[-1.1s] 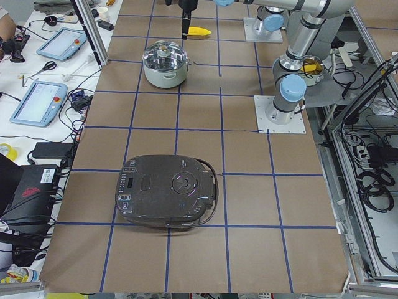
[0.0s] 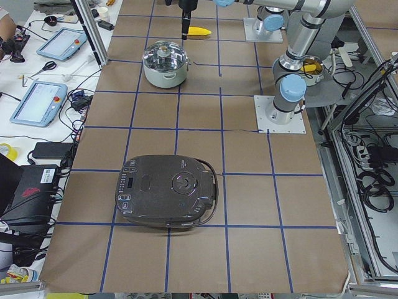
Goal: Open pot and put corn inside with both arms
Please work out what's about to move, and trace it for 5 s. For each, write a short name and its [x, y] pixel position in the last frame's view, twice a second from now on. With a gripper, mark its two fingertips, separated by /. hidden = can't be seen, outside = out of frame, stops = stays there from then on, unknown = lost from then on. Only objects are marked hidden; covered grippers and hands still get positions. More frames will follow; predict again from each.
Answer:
glass pot lid: [165, 55] [165, 55] [165, 55] [165, 55] [165, 55] [165, 55] [164, 55] [164, 56] [162, 63] [161, 70] [164, 96]
left gripper: [184, 39]/[185, 35] [180, 41]/[180, 37] [172, 44]/[173, 40] [163, 48]/[165, 43] [158, 52]/[159, 47] [159, 53]/[160, 48] [161, 53]/[161, 49] [161, 55]/[162, 52] [159, 62]/[159, 58] [156, 69]/[157, 65] [160, 96]/[160, 92]
right gripper: outside outside outside outside [195, 29]/[195, 23] [195, 31]/[195, 26] [196, 33]/[196, 29] [195, 34]/[195, 30] [190, 31]/[190, 27] [185, 29]/[185, 25] [171, 36]/[171, 31]

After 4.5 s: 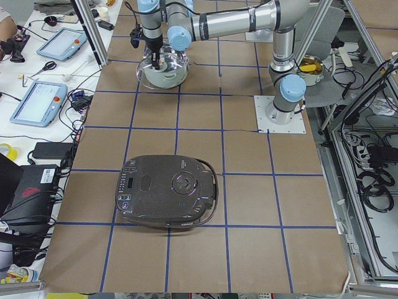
glass pot lid: [161, 70] [164, 97] [167, 117] [168, 123] [170, 128] stops
yellow corn cob: hidden hidden [164, 39] [164, 50] [164, 60] [164, 65] stops
left gripper: [156, 69]/[157, 65] [160, 96]/[160, 92] [163, 117]/[163, 112] [165, 124]/[165, 118] [167, 130]/[167, 123] [165, 128]/[165, 121] [169, 101]/[169, 94] [176, 61]/[177, 56] [180, 46]/[180, 42] [181, 43]/[182, 39] [183, 40]/[184, 36]
right gripper: [185, 29]/[185, 25] [171, 36]/[171, 32] [162, 43]/[162, 39] [164, 52]/[163, 48] [165, 60]/[165, 57] [166, 52]/[166, 47] outside outside outside outside outside

